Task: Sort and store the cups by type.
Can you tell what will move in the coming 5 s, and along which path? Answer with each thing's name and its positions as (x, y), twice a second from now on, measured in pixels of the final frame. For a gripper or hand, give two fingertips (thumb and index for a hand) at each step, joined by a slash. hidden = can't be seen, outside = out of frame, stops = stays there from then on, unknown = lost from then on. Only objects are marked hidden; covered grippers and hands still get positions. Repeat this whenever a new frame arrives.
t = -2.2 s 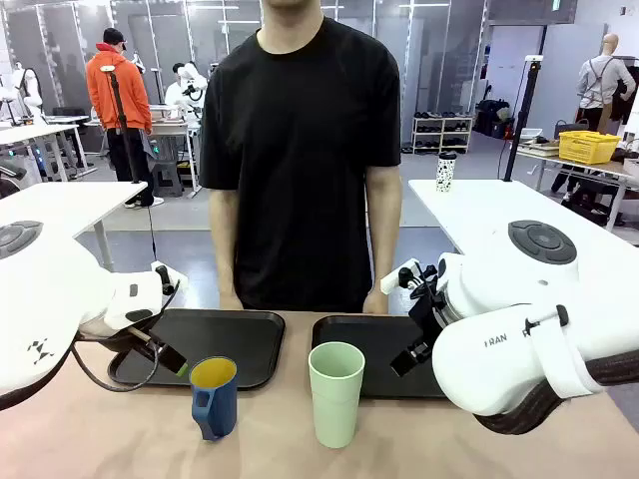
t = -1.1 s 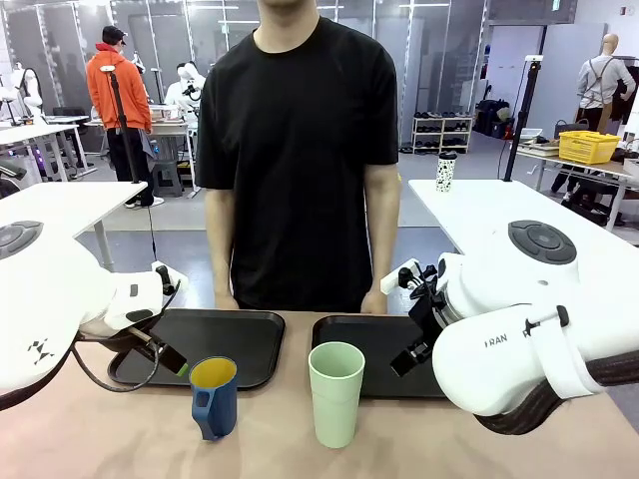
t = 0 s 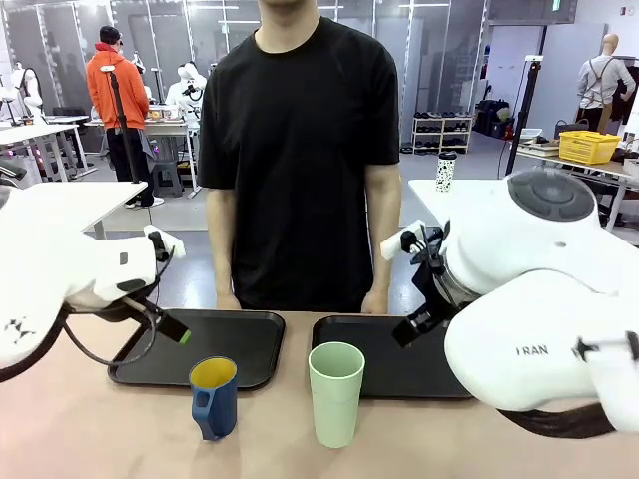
hand on the left: (242, 320)/(233, 335) (242, 320)/(233, 335) (242, 320)/(233, 335) (242, 320)/(233, 335) (240, 320)/(231, 335) (239, 320)/(230, 335) (236, 319)/(227, 334) (214, 319)/(205, 334) (218, 320)/(209, 335) (231, 321)/(221, 336) (236, 321)/(227, 336)
hand on the right: (361, 320)/(370, 335) (360, 320)/(369, 335) (359, 320)/(368, 335) (358, 320)/(367, 335) (354, 317)/(363, 332) (348, 313)/(357, 328) (315, 224)/(333, 251) (297, 252)/(320, 285) (300, 256)/(324, 289) (308, 259)/(329, 293) (311, 259)/(330, 294)
robot's left gripper: (184, 341)/(150, 319) (182, 305)/(146, 282) (181, 305)/(145, 282) (169, 312)/(133, 293) (155, 315)/(119, 305) stops
robot's right gripper: (443, 316)/(404, 341) (446, 294)/(399, 323) (446, 295)/(399, 323) (459, 301)/(413, 324) (483, 304)/(439, 316) (489, 307)/(446, 315) (489, 308)/(445, 316) (489, 308)/(445, 316) (489, 308)/(445, 316) (474, 302)/(439, 324) (464, 311)/(459, 352)

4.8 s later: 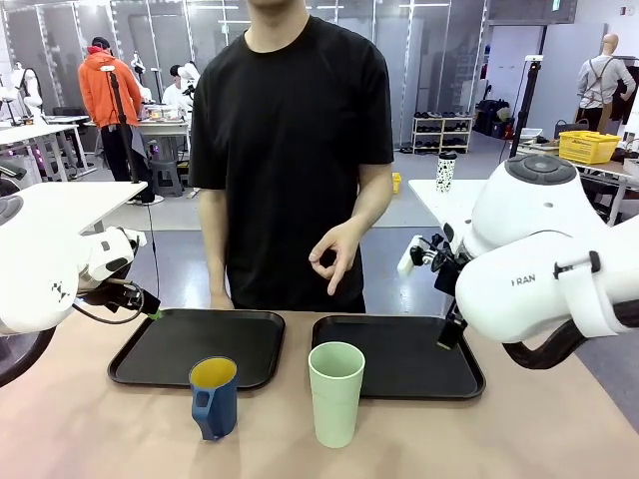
robot's right gripper: (461, 308)/(445, 344) (466, 318)/(473, 360) (465, 318)/(472, 359) (445, 338)/(453, 380) (419, 346)/(431, 390) (400, 353)/(412, 398) (392, 346)/(400, 385) (388, 345)/(393, 382) (387, 346)/(392, 383) (367, 354)/(376, 390) (358, 367)/(373, 405)

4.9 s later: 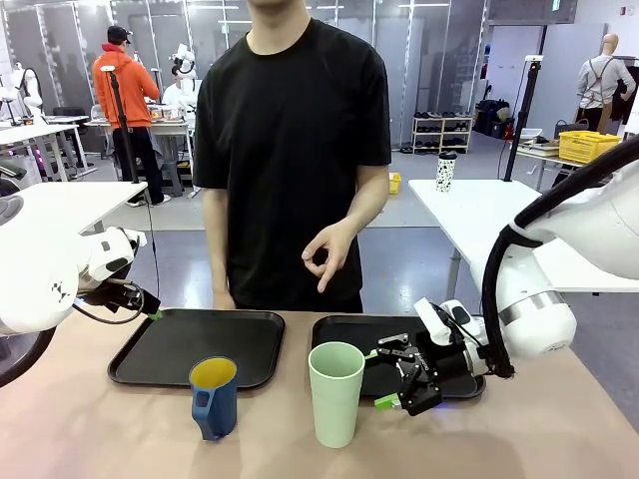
light green cup: (335, 392) (335, 392) (333, 392) (328, 391) (324, 390) (323, 390) (322, 389) (320, 388) (321, 386) (328, 382) (335, 376)
hand on the right: (304, 257)/(321, 291) (301, 257)/(316, 292) (304, 257)/(321, 291) (307, 257)/(325, 292) (307, 258)/(325, 292) (308, 258)/(326, 293) (309, 258)/(326, 293) (309, 258)/(326, 293) (321, 282)/(334, 300) (334, 296)/(344, 310) (346, 307)/(355, 321)
robot's right gripper: (359, 366)/(374, 404) (348, 366)/(364, 403) (336, 373)/(352, 410) (326, 375)/(344, 412) (313, 381)/(331, 417) (307, 387)/(325, 423) (302, 388)/(320, 424) (298, 393)/(314, 424) (298, 391)/(314, 422) (312, 381)/(326, 413) (320, 372)/(333, 406)

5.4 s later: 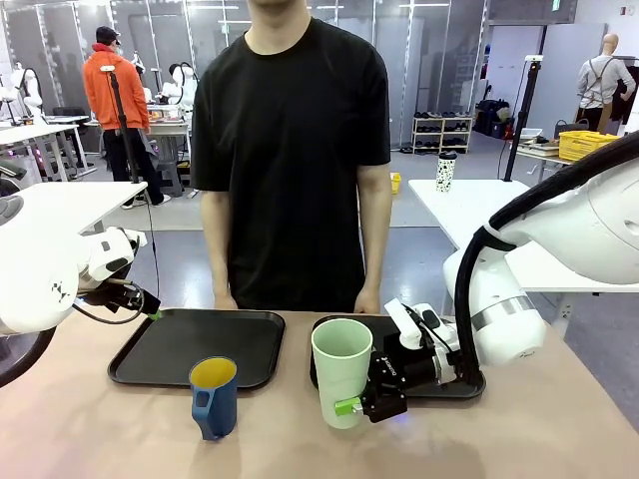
light green cup: (341, 371) (341, 371) (341, 371) (341, 371) (358, 358) (388, 327) (402, 300) (406, 296) (403, 303) (399, 310) (394, 316)
hand on the left: (239, 322)/(230, 337) (238, 321)/(229, 336) (238, 320)/(229, 335) (229, 319)/(219, 334) (226, 320)/(216, 335) (236, 320)/(227, 335) stops
hand on the right: (355, 316)/(363, 330) (345, 293)/(358, 315) (335, 269)/(353, 300) (325, 252)/(347, 287) (321, 250)/(343, 285) (325, 254)/(346, 289) (329, 254)/(347, 290) (326, 254)/(345, 290) (326, 255)/(343, 292) stops
robot's right gripper: (319, 374)/(333, 408) (319, 374)/(333, 408) (319, 374)/(333, 408) (319, 374)/(333, 408) (332, 366)/(344, 398) (369, 328)/(377, 357) (382, 301)/(386, 327) (386, 298)/(389, 322) (385, 304)/(388, 328) (381, 312)/(383, 335) (377, 320)/(378, 342)

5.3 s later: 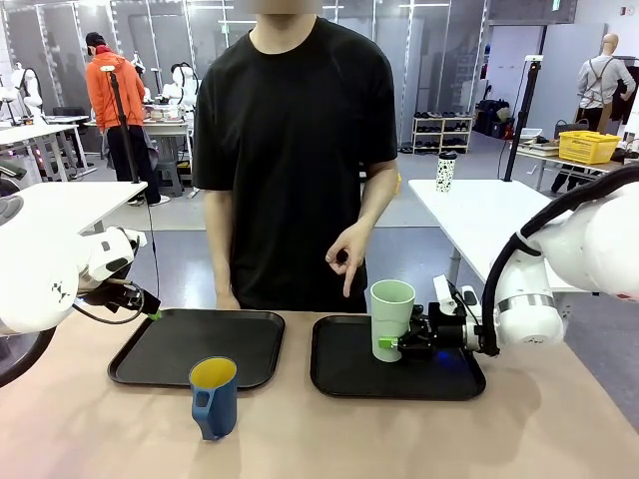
hand on the left: (241, 321)/(232, 336) (241, 322)/(232, 337) (239, 322)/(230, 337) (240, 322)/(231, 337) (241, 320)/(232, 335) (241, 318)/(232, 333) (242, 316)/(233, 331) (240, 273)/(229, 284) (218, 159)/(203, 155) (242, 263)/(220, 303) (248, 268)/(224, 308)
hand on the right: (327, 260)/(346, 296) (353, 309)/(363, 318) (363, 312)/(373, 328) (363, 313)/(373, 329) (364, 313)/(374, 329) (364, 313)/(374, 329) (362, 313)/(372, 329) (360, 313)/(370, 328) (356, 307)/(364, 317) (353, 292)/(357, 299) (359, 304)/(364, 310)
robot's right gripper: (376, 320)/(377, 341) (379, 321)/(381, 344) (384, 321)/(385, 345) (401, 321)/(401, 343) (435, 324)/(434, 346) (442, 327)/(439, 347) (441, 327)/(439, 347) (441, 327)/(439, 347) (449, 324)/(447, 348) (486, 327)/(484, 358) (499, 340)/(500, 371)

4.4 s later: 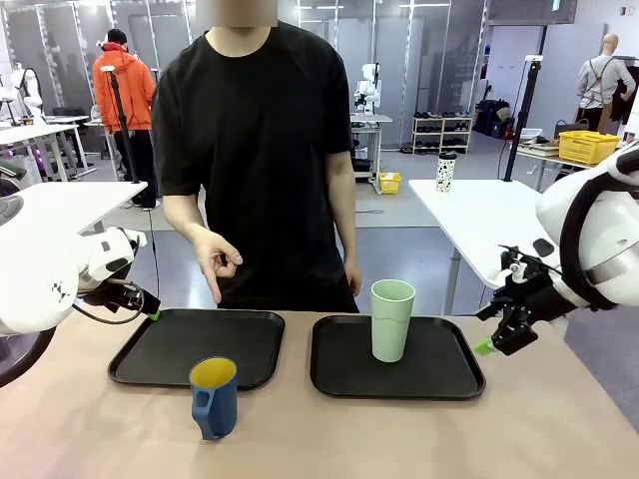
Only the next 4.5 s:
hand on the left: (241, 261)/(219, 302) (247, 267)/(223, 307) (253, 272)/(227, 310) stops
hand on the right: (351, 289)/(355, 296) (358, 302)/(363, 308) (366, 311)/(373, 321) (370, 311)/(378, 326) stops
robot's left gripper: (155, 315)/(119, 307) (155, 315)/(119, 307) (155, 316)/(119, 307) (136, 348)/(120, 318) (103, 398)/(121, 357) (100, 398)/(120, 357) (120, 408)/(143, 366) (138, 406)/(160, 361) (155, 387)/(176, 345) (164, 391)/(184, 352)
robot's right gripper: (480, 322)/(479, 352) (499, 341)/(500, 371) stops

